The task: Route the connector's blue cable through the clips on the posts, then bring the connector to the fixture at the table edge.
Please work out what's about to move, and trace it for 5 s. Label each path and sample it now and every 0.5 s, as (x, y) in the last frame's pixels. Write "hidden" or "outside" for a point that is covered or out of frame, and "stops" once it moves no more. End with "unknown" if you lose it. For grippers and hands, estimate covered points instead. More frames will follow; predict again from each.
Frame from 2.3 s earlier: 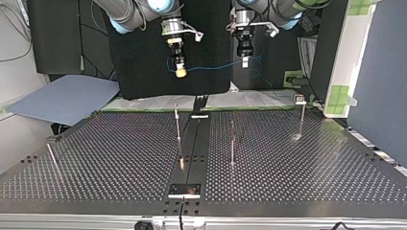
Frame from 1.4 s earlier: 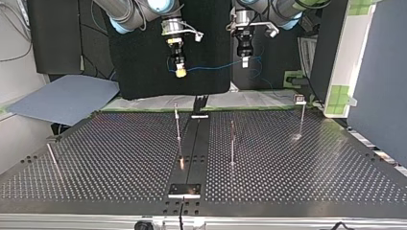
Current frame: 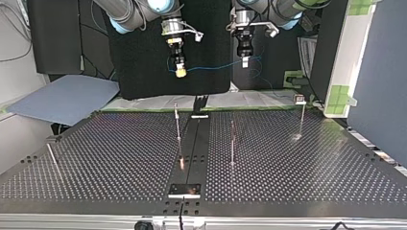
thin blue cable with connector: (228, 65) (228, 65) (228, 65) (228, 65) (228, 65) (229, 75) (229, 85) (224, 93) (222, 102) (220, 110) (219, 116)
robot's left gripper: (245, 66) (245, 66) (247, 66) (250, 65) (249, 70) (255, 81) (254, 83) (250, 92) (252, 106) (252, 115) (253, 125)
robot's right gripper: (182, 73) (182, 73) (182, 74) (180, 66) (180, 69) (184, 84) (176, 99) (166, 109) (166, 108) (166, 113) (161, 116)

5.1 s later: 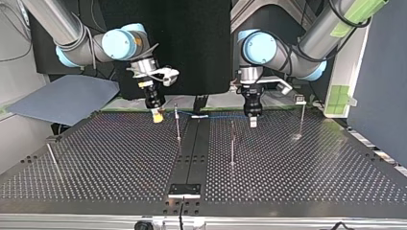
thin blue cable with connector: (219, 117) (218, 121) (218, 122) (218, 129) (217, 131) (217, 131) (216, 131) (216, 131) (216, 130) (216, 132) (216, 134)
robot's left gripper: (254, 126) (255, 133) (256, 140) (257, 150) (261, 155) (259, 158) (261, 158) (261, 158) (262, 157) (264, 145) (256, 137)
robot's right gripper: (161, 116) (158, 117) (155, 120) (151, 128) (148, 137) (147, 142) (148, 145) stops

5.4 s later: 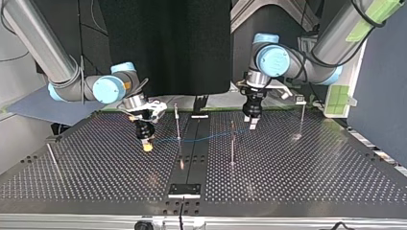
robot's left gripper: (250, 125) (243, 119) (240, 118) (238, 115) (239, 114) (227, 117) (216, 118) (216, 124) (211, 128) (206, 135) (211, 136)

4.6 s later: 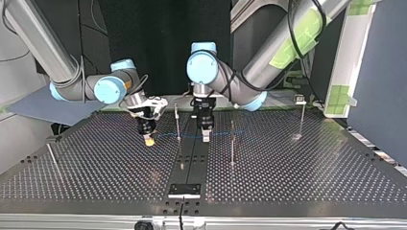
thin blue cable with connector: (216, 134) (216, 134) (216, 134) (216, 134) (216, 134) (216, 133) (217, 125) (218, 118) (219, 109) stops
robot's left gripper: (206, 137) (211, 136) (212, 141) (212, 142) (213, 141) (212, 140) (203, 129) (200, 116) (202, 105) (201, 102) (199, 102)
robot's right gripper: (152, 139) (152, 139) (152, 139) (152, 139) (152, 139) (150, 140) (152, 134) (152, 124) (154, 117) (154, 111) (153, 104)

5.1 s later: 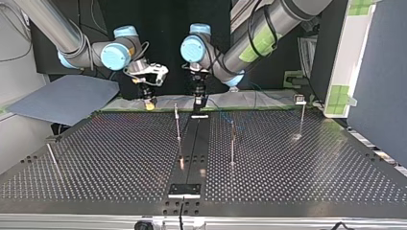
thin blue cable with connector: (218, 109) (217, 111) (216, 113) (214, 115) (212, 116) (212, 117) (212, 119) (211, 119) (209, 121) (209, 123) (209, 125)
robot's left gripper: (198, 103) (196, 104) (192, 106) (193, 107) (191, 112) (192, 118) (196, 123) (195, 124) (194, 128) (194, 131) (195, 134)
robot's right gripper: (151, 104) (150, 106) (149, 106) (143, 108) (136, 110) (135, 112) (135, 112) (133, 114) (131, 118) (135, 123) (133, 129)

